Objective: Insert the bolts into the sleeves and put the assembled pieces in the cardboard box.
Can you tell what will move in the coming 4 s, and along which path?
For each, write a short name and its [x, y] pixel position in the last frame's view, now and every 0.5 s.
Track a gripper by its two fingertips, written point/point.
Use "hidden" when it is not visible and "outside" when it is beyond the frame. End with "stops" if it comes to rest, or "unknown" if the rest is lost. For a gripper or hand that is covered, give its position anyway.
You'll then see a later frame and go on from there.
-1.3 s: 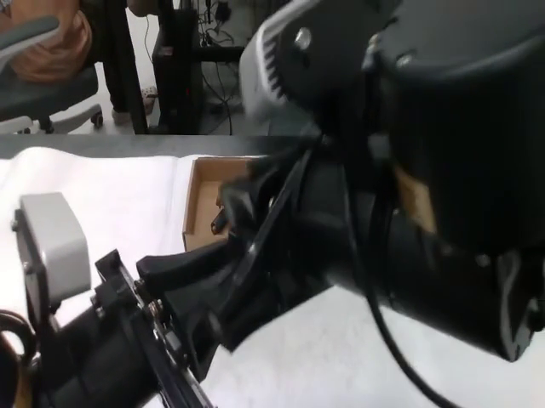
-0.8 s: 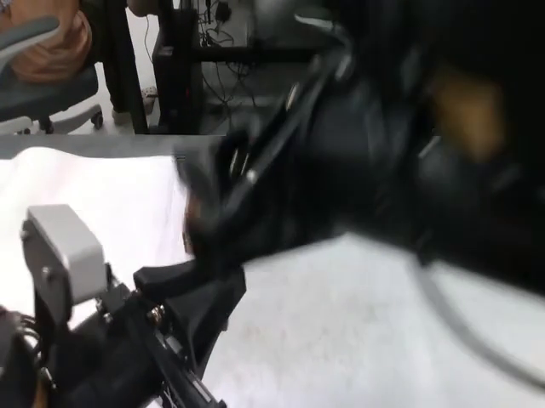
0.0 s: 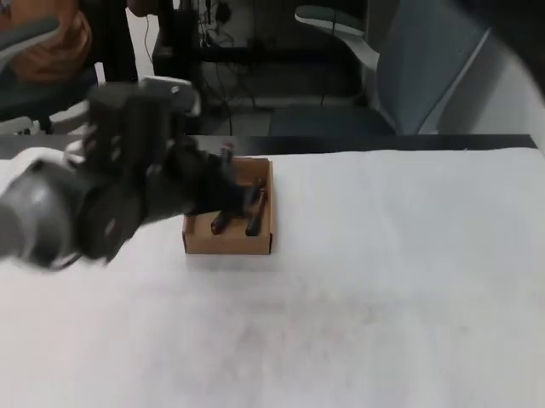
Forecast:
bolt in black sleeve: [250, 196] [253, 211] [249, 223] stops
left gripper: [248, 189]/[246, 202] [257, 197]/[248, 209] [258, 202]/[243, 214] outside outside [3, 244]/[5, 350] [36, 302]/[56, 375] [47, 323]/[69, 391] [58, 344]/[81, 406]
right gripper: outside outside [473, 87]/[475, 115] outside outside [513, 306]/[496, 361] [512, 384]/[500, 406] [509, 383]/[497, 406] [506, 382]/[494, 406]

